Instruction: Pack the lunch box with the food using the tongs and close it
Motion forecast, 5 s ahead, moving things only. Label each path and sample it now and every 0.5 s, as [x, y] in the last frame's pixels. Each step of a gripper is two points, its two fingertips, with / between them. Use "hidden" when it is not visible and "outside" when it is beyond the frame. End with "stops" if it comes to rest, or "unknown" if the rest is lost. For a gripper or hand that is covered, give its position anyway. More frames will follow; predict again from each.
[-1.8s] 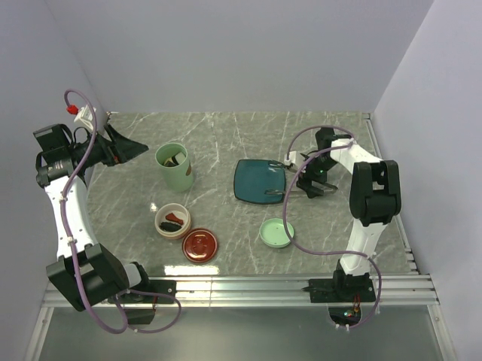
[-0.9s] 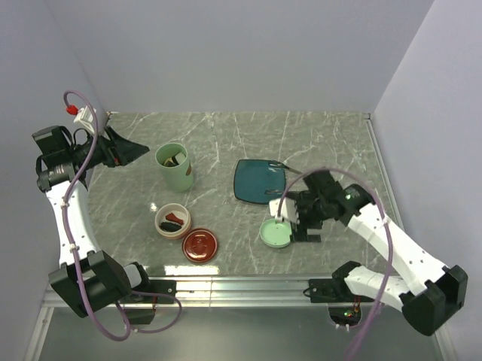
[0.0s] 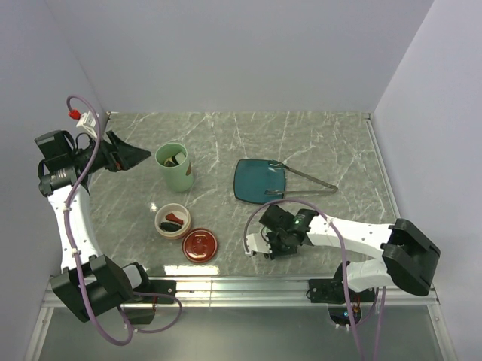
green lid with brown strap: [276, 232] [247, 198] [223, 163] [219, 144] [217, 141] [214, 143] [215, 142] [212, 141] [188, 136] [172, 139] [171, 153]
robot's left gripper: [137, 153]/[150, 152] [139, 154]/[152, 157] [152, 149]/[167, 171] [180, 135]/[190, 152] [199, 129]/[205, 146] [207, 129]/[211, 143] [207, 130]/[210, 138] [208, 132]/[210, 135] [183, 107]/[186, 108] [170, 130]/[173, 131] [172, 144]/[176, 145]
robot's right gripper: [281, 252]/[281, 249] [254, 216]/[254, 216] [221, 167]/[221, 167] [223, 138]/[223, 138] [225, 134]/[225, 134] [218, 137]/[218, 137] [219, 135]/[219, 135] [226, 131]/[216, 139] [234, 132]/[235, 137] [253, 154]/[266, 144] [260, 158]/[275, 145]

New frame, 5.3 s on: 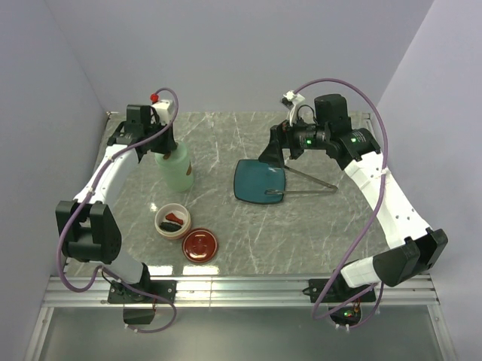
robot's left gripper: [173, 146]/[176, 146] [172, 147]/[176, 147] [166, 141]/[178, 143] [160, 133]/[173, 136] [167, 151]/[180, 154] [168, 148]/[182, 152] [168, 148]/[181, 153] [167, 146]/[181, 151] [171, 152]/[179, 155] [171, 152]/[179, 155] [167, 151]/[179, 155]

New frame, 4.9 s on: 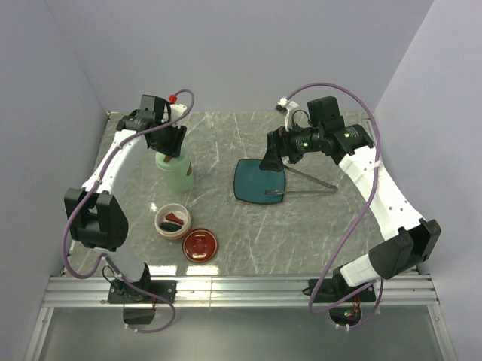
red round lid: [200, 245] [200, 245] [200, 245] [200, 246] [201, 247] [203, 249] [206, 194] [209, 157] [206, 149] [201, 150] [200, 141]
robot's left gripper: [169, 150]/[180, 155] [154, 127]/[170, 132] [127, 131]/[149, 134] [132, 148]/[151, 148] [133, 147]/[152, 148] [135, 147]/[154, 149] [150, 141]/[165, 148] [183, 155]/[190, 172] [188, 149]/[194, 170] [193, 148]/[195, 158] [195, 150]/[195, 150]
robot's right gripper: [260, 166]/[276, 155] [254, 173]/[268, 160] [216, 219]/[222, 209] [209, 240]/[212, 232] [209, 236]/[212, 230] [211, 234]/[211, 234] [216, 192]/[216, 192] [211, 145]/[211, 145] [209, 141]/[209, 141] [202, 144]/[202, 144] [200, 143]/[201, 141]

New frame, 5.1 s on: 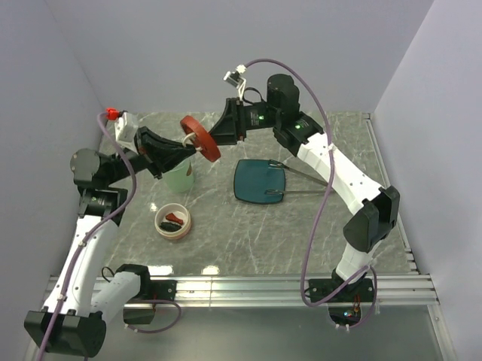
red round lid: [200, 138] [190, 150] [165, 191] [163, 210] [171, 216] [172, 218] [170, 219] [171, 218] [171, 219] stops
robot's left gripper: [194, 147]/[194, 147] [183, 153]/[183, 153] [157, 195]/[157, 195] [157, 212]/[157, 212] [169, 216]/[169, 216] [169, 217]/[169, 217] [165, 221]/[165, 221] [167, 218]/[167, 218] stops
robot's right gripper: [203, 142]/[204, 139] [242, 133]/[248, 132] [248, 149]/[256, 146] [249, 153]/[256, 150] [252, 155]/[259, 151] [255, 156]/[262, 153] [255, 157]/[263, 154] stops

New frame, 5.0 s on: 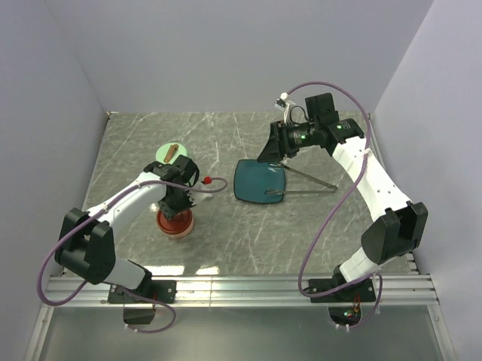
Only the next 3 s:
red round lid: [175, 219] [172, 211] [172, 207] stops
beige round food container: [175, 221] [173, 212] stops
robot's left gripper: [169, 217]/[170, 218] [167, 209]/[168, 210] [171, 204]/[173, 209] [174, 201]/[180, 211] [181, 179]/[196, 200] [179, 154]/[201, 168] [183, 165]/[205, 177]
robot's right gripper: [258, 159]/[265, 156] [261, 158]/[268, 156] [261, 158]/[268, 156] [261, 160]/[268, 157] [262, 162]/[273, 157] [283, 183]/[302, 174] [290, 189]/[311, 180]

